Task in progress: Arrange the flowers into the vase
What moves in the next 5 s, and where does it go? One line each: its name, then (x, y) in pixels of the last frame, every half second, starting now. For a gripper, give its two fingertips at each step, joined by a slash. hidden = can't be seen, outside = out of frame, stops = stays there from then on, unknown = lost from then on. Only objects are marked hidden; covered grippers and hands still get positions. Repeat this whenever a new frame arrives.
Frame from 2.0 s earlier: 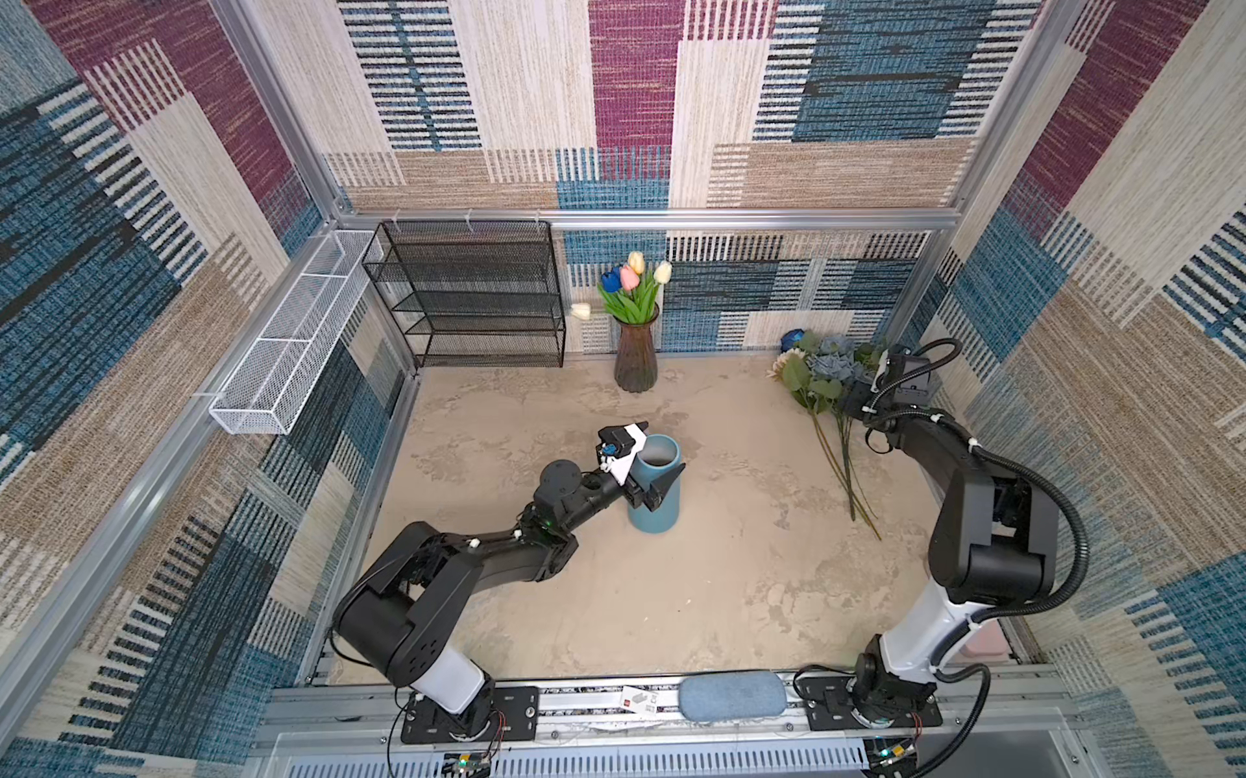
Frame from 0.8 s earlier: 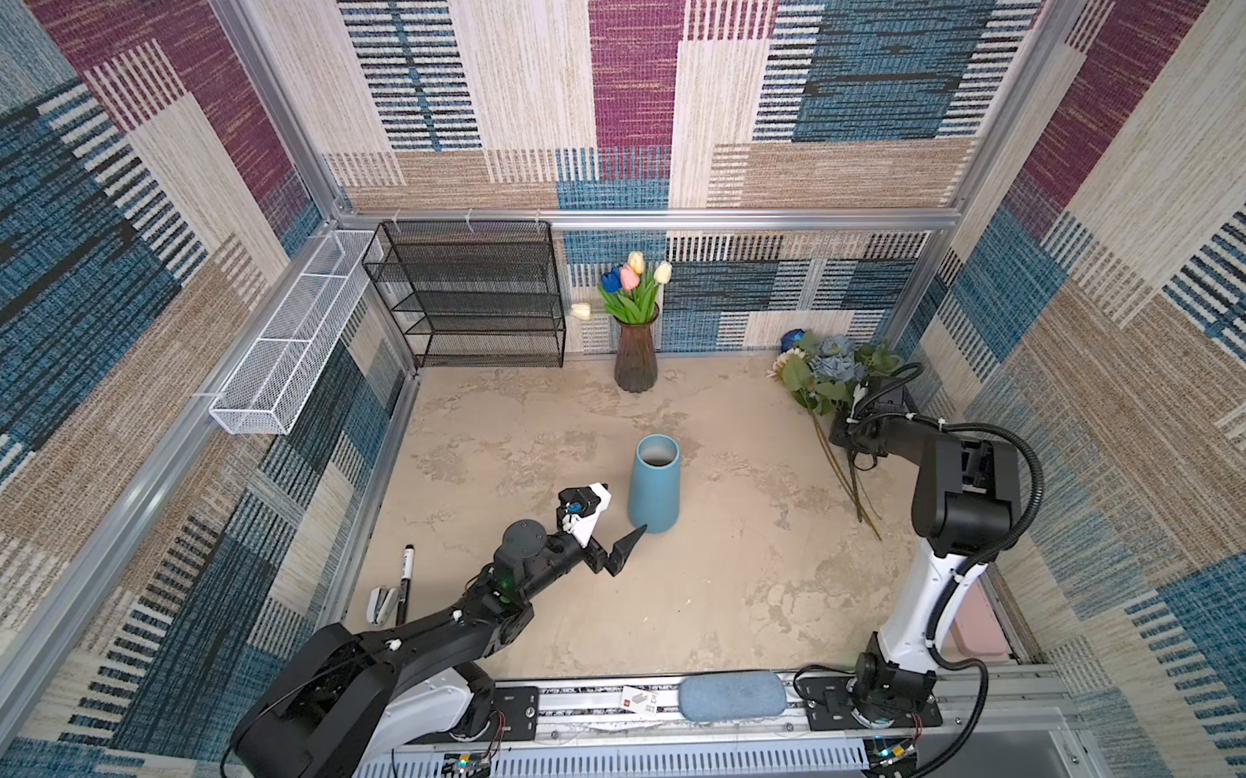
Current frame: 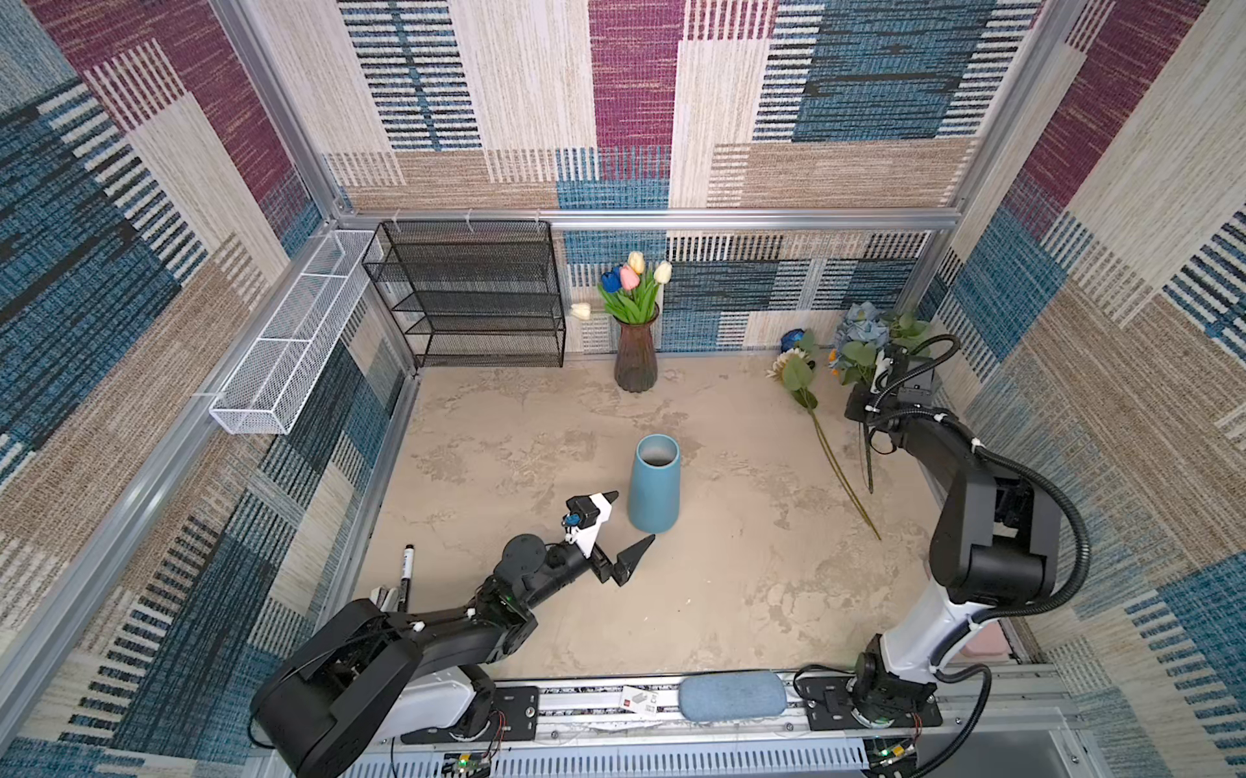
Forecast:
pale blue rose bunch: (870, 362) (859, 357) (817, 379) (776, 412) (757, 422) (757, 422) (757, 422) (772, 396) (750, 348) (718, 293) (687, 263)
orange flower: (853, 391) (836, 388) (805, 407) (791, 423) (781, 432) stops
robot's right gripper: (858, 400)/(861, 401) (861, 376)/(864, 377) (808, 418)/(811, 418) (798, 412)/(807, 412) (776, 421)/(795, 422) (767, 472)/(785, 474) (766, 479)/(777, 480) (767, 460)/(770, 460) (777, 403)/(780, 404) (713, 368)/(715, 366) (646, 362)/(647, 359)

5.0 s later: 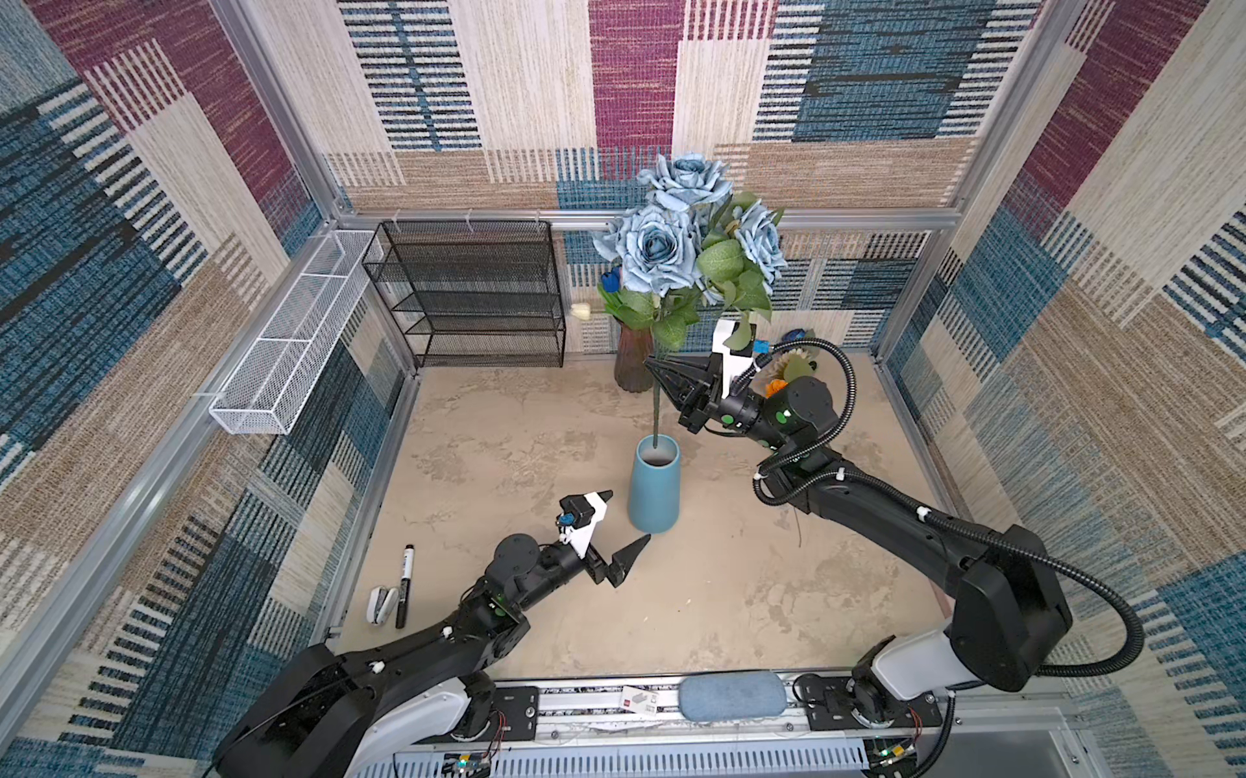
pale blue rose bunch: (687, 263) (670, 317) (633, 344) (637, 374) (641, 405) (642, 399) (644, 395) stops
robot's right gripper: (646, 362)/(647, 359) (646, 400)/(648, 397) (631, 416)/(636, 408) (630, 424)/(642, 406) (637, 432)/(657, 406) (654, 430)/(682, 399) (682, 410)/(719, 380) (799, 352)/(826, 351) (811, 417)/(823, 420) (773, 441)/(790, 444) (766, 450)/(780, 450)

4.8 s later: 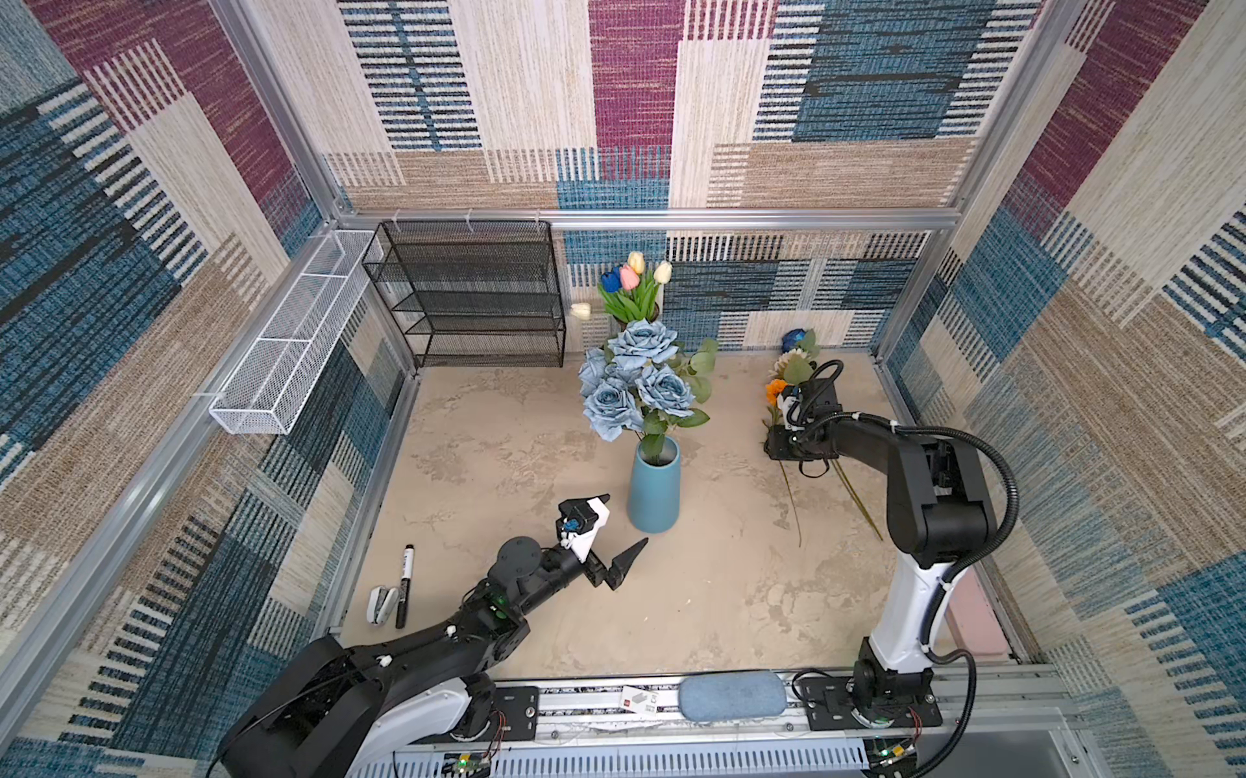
orange flower: (781, 432) (778, 431) (780, 412) (787, 368) (795, 324) (779, 317) (758, 327) (728, 343) (709, 364) (705, 356) (703, 351)
robot's right gripper: (764, 448)/(782, 449) (768, 452)/(774, 452) (770, 442)/(772, 442) (779, 382)/(780, 382) (754, 377)/(755, 375) (722, 369)/(723, 367) (709, 369)/(711, 367) (695, 389)/(696, 388) (678, 404)/(685, 395) (677, 396)/(684, 389) (670, 377)/(675, 373)

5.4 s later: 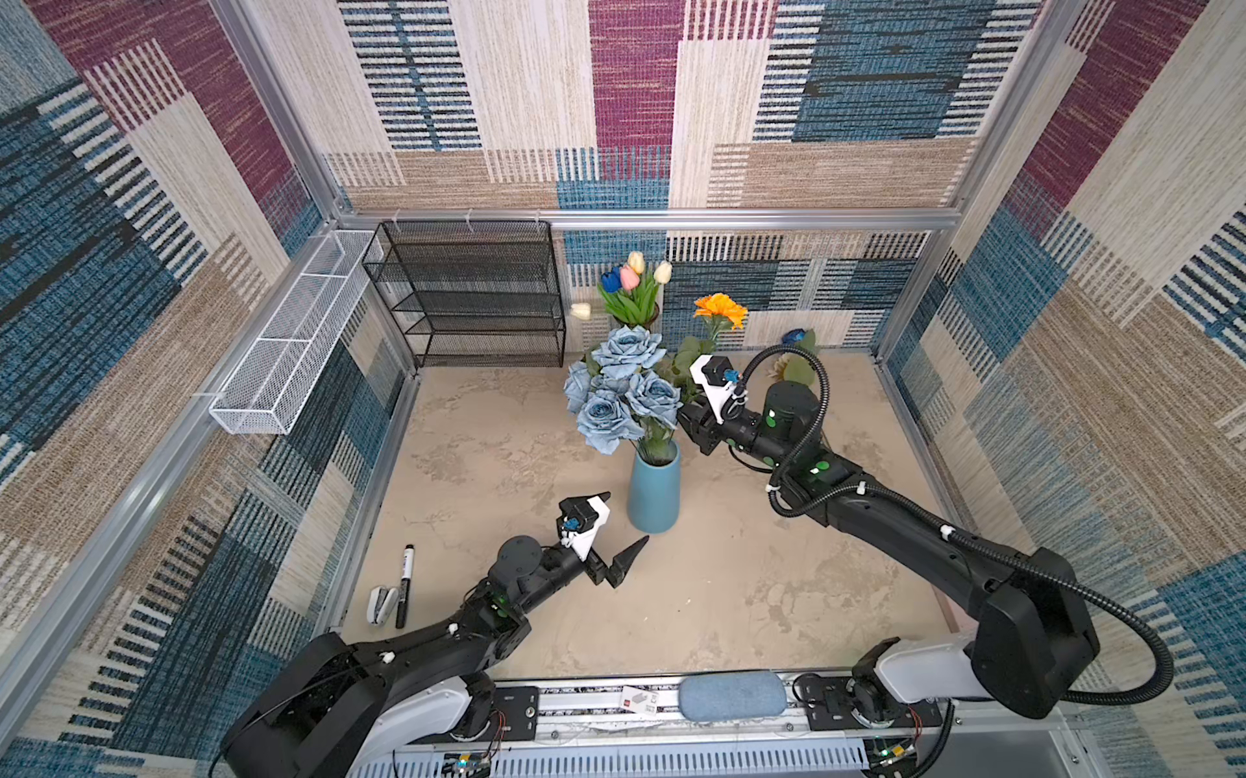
orange flower: (703, 354) (724, 370) (727, 378) (693, 391) (695, 408) stops
cream sunflower: (812, 410) (812, 410) (812, 410) (812, 410) (812, 410) (812, 410) (812, 410) (810, 410) (814, 398) (781, 373) (779, 342)
dark blue rose: (810, 385) (810, 385) (810, 385) (810, 385) (810, 385) (810, 385) (810, 385) (810, 385) (840, 392) (860, 397) (860, 397)
robot's right gripper: (663, 401)/(677, 386) (686, 401)/(715, 375) (701, 397)/(721, 381) (682, 418)/(688, 410) (683, 425)/(710, 393) (741, 394)/(781, 374) (815, 377)/(834, 380) (811, 430)/(829, 432) (817, 424)/(819, 425) (782, 403)/(784, 403) (770, 353)/(772, 353)

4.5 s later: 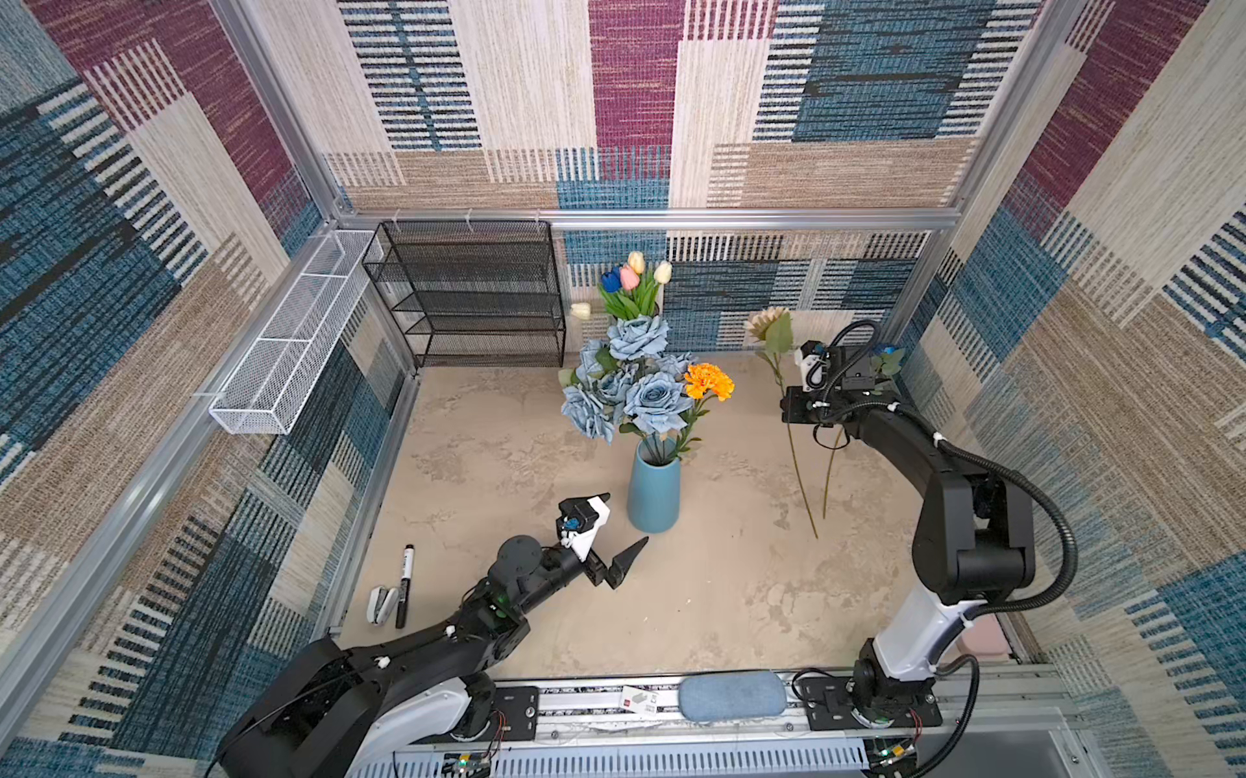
cream sunflower: (781, 373) (779, 342) (777, 312) (753, 309) (734, 311) (703, 313) (633, 327) (631, 389) (650, 401) (599, 415) (593, 410)
robot's right gripper: (782, 403)/(784, 403) (770, 353)/(772, 353) (733, 385)/(733, 383) (688, 384)/(689, 381) (684, 372)/(685, 370) (663, 378)/(664, 376) (636, 400)/(637, 398) (638, 403)/(649, 379) (670, 412)/(689, 378) (733, 382)/(775, 352) (823, 353)/(857, 364)

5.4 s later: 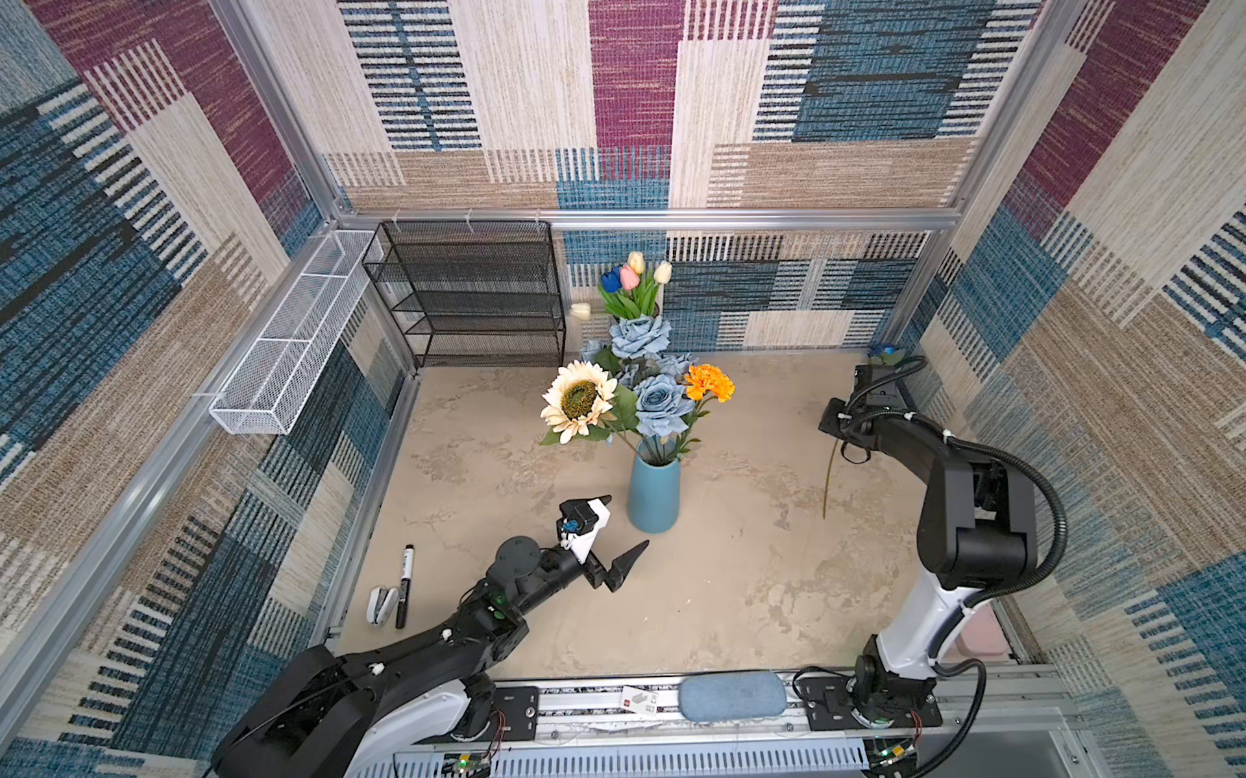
dark blue rose: (860, 397) (860, 397) (860, 397) (850, 396) (847, 336) (870, 292) (826, 278) (761, 265) (760, 253) (755, 258) (750, 268)
robot's right gripper: (826, 418)/(847, 427) (842, 412)/(860, 421) (847, 418)/(853, 421) (829, 434)/(831, 435) (824, 388)/(825, 388) (825, 389)/(827, 389) (783, 400)/(783, 399) (709, 404)/(709, 403) (697, 375)/(697, 374) (686, 368)/(686, 367) (688, 383)/(688, 381)

